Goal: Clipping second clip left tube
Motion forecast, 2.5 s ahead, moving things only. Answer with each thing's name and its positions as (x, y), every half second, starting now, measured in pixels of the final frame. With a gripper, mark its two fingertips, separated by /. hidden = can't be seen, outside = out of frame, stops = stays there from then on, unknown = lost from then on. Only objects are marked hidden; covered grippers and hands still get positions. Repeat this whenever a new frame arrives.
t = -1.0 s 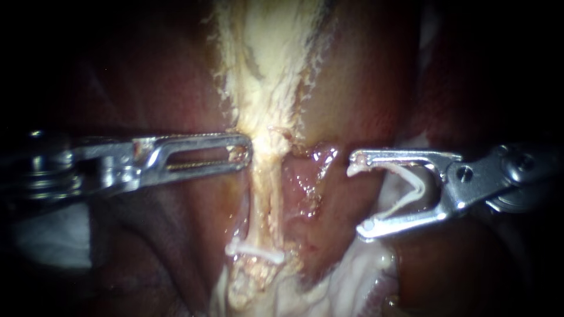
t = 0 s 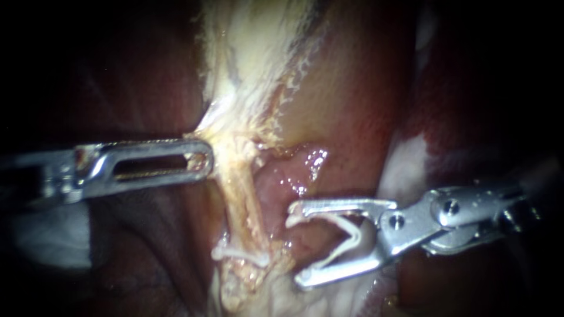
white surgical clip: (331, 240) (300, 239) (272, 239) (260, 247) (248, 255) (238, 262)
closed white surgical clip: (241, 255) (236, 256) (231, 257) (229, 259) (226, 260) (224, 261)
left gripper: (212, 158)/(210, 156) (211, 164)/(208, 161) (210, 169)/(206, 165) stops
right gripper: (290, 209)/(297, 281) (263, 209)/(268, 276) (239, 210)/(242, 273) (228, 219)/(229, 281) (218, 227)/(217, 290) (210, 233)/(207, 297)

